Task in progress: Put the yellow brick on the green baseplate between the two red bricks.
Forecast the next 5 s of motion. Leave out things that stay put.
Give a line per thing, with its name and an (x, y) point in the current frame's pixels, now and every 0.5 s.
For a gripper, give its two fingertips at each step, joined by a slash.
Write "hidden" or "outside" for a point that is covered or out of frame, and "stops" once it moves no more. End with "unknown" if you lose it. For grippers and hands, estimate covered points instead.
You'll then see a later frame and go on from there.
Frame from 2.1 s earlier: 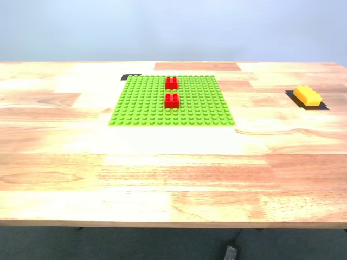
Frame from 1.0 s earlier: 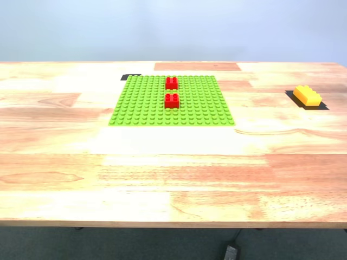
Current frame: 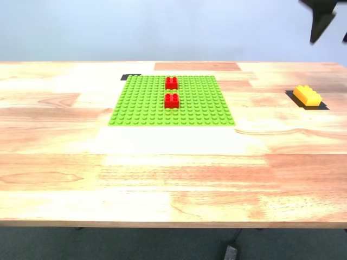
yellow brick: (307, 96) (307, 96) (307, 96) (307, 96) (307, 93) (295, 81) (241, 71) (188, 60) (174, 76) (173, 88) (173, 90)
right gripper: (312, 44)/(344, 43) (299, 77)/(327, 79) (297, 88)/(321, 87) (294, 95)/(316, 94) (292, 96)/(311, 93) (284, 83)/(300, 79) (234, 75)/(243, 70) (184, 68)/(186, 60) (171, 85)/(172, 77) (171, 96)/(172, 88) (171, 98)/(172, 90)

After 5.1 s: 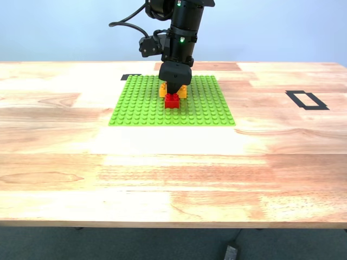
right gripper: (171, 99)/(172, 90) (170, 89)/(171, 82) (169, 80)/(169, 74) (170, 83)/(170, 80) (169, 89)/(170, 86) (169, 89)/(170, 86) (170, 89)/(171, 86) (174, 79)/(174, 76) (182, 32)/(183, 30) outside outside

